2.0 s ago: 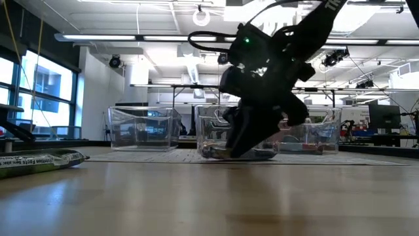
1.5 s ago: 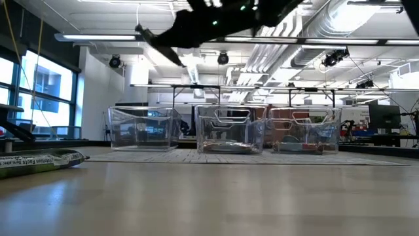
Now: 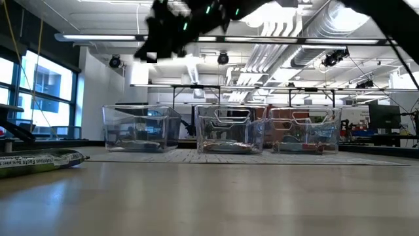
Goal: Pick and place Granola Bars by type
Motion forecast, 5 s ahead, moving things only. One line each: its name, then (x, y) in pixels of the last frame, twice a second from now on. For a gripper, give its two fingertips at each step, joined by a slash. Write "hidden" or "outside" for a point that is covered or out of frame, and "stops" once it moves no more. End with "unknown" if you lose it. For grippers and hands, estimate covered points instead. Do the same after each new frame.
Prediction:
dark-wrapped granola bar: hidden hidden hidden hidden hidden hidden hidden hidden (97, 96) (147, 104) (147, 131)
robot's left gripper: outside outside outside outside outside outside outside outside (128, 92)/(127, 94) (161, 101)/(162, 102) (148, 129)/(151, 132)
robot's right gripper: (133, 60)/(139, 62) outside outside outside outside outside outside outside (231, 34)/(229, 43) (203, 75)/(202, 85) (199, 54)/(195, 64)

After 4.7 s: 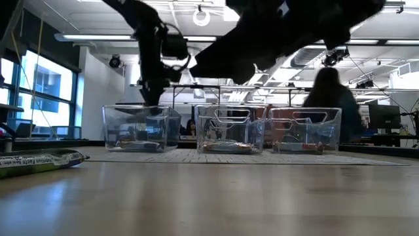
dark-wrapped granola bar: (151, 111) (144, 144) (144, 144) hidden hidden hidden (144, 144) stops
green-wrapped granola bar: (35, 163) (35, 163) (35, 163) (35, 163) (36, 162) (29, 161) (30, 163) (44, 166) (42, 150) (40, 113) (54, 84)
robot's left gripper: (154, 111)/(156, 113) (143, 126)/(145, 130) (153, 59)/(158, 58) (134, 17)/(137, 11) (128, 11)/(131, 3) stops
robot's right gripper: (194, 63)/(191, 72) (188, 53)/(186, 60) (68, 57)/(73, 60) outside (24, 150)/(25, 135) (63, 163)/(60, 151) (60, 175)/(60, 163) (25, 120)/(30, 109) (39, 166)/(37, 158) (42, 191)/(42, 184) (86, 61)/(86, 60)

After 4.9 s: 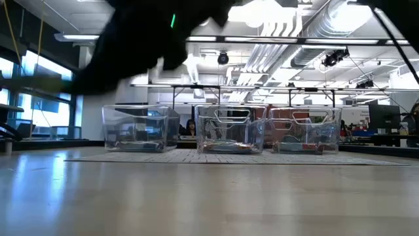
green-wrapped granola bar: (38, 84) (120, 86) (146, 114) (139, 141) stops
robot's left gripper: (128, 11)/(131, 3) (128, 11)/(131, 3) (128, 11)/(131, 4) (125, 11)/(129, 7) (79, 19)/(80, 8) (105, 39)/(98, 27) (105, 37)/(95, 25) (109, 43)/(98, 31) (109, 60)/(98, 48) (109, 62)/(99, 50) (110, 63)/(100, 51)
robot's right gripper: (62, 107)/(62, 106) (152, 75)/(154, 74) (157, 100)/(160, 98) (158, 74)/(162, 70) (253, 1)/(254, 2) (296, 24)/(297, 28) (321, 47)/(320, 52) (327, 63)/(326, 67) (330, 68)/(327, 72) (333, 70)/(328, 74) (333, 70)/(329, 74)

